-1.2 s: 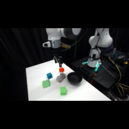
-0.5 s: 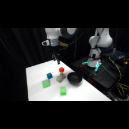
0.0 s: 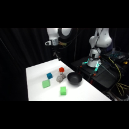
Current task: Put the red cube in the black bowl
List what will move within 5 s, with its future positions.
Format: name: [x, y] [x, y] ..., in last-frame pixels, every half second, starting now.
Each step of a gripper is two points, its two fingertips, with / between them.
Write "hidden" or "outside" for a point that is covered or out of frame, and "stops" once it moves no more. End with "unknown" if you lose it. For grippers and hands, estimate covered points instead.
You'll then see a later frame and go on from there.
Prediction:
red cube: [62, 70] [62, 70] [62, 70] [62, 70] [62, 70] [62, 70] [61, 70] [61, 69] [61, 66] [65, 65] [69, 63]
gripper: [56, 59]/[60, 61] [58, 61]/[62, 63] [58, 64]/[61, 66] [58, 65]/[61, 68] [60, 66]/[63, 69] [61, 67]/[64, 70] [61, 69]/[62, 71] [61, 69]/[62, 70] [60, 64]/[61, 66] [63, 60]/[64, 62] [68, 63]/[71, 65]

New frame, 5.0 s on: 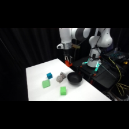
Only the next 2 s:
red cube: [69, 63] [72, 68] [75, 74] [75, 78] [75, 79]
gripper: [68, 63]/[71, 65] [71, 67]/[74, 69] [74, 73]/[77, 75] [73, 75]/[79, 79] [70, 72]/[76, 76]

